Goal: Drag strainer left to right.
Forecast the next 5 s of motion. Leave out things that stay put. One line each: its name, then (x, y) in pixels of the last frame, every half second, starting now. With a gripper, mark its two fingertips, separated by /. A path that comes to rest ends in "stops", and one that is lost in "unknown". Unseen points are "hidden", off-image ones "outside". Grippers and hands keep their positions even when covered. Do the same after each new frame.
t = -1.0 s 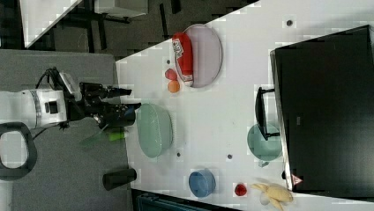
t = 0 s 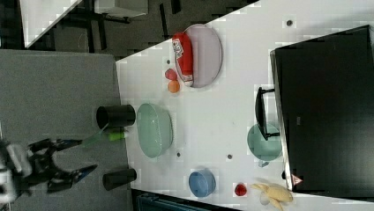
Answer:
green oval strainer: (155, 130) (155, 130) (155, 130) (155, 130) (157, 130) (158, 129) (160, 127) (167, 126) (176, 124) (186, 123) (197, 123)
black two-finger gripper: (82, 142)/(97, 166) (113, 139)/(119, 159) (132, 129)/(137, 149) (147, 122)/(151, 143) (156, 119)/(160, 142) (161, 116)/(164, 140) (163, 113)/(166, 138) (172, 110)/(174, 135) (181, 107)/(183, 133) (192, 104)/(194, 131) (205, 104)/(207, 132)

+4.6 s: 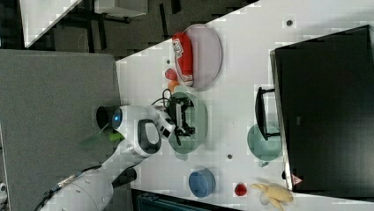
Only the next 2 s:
green oval strainer: (187, 122) (198, 123) (209, 124) (220, 124) (225, 125)
black two-finger gripper: (193, 104)/(195, 131) (207, 104)/(208, 132) (220, 105)/(221, 133) (233, 105)/(234, 133) (242, 107)/(241, 135)

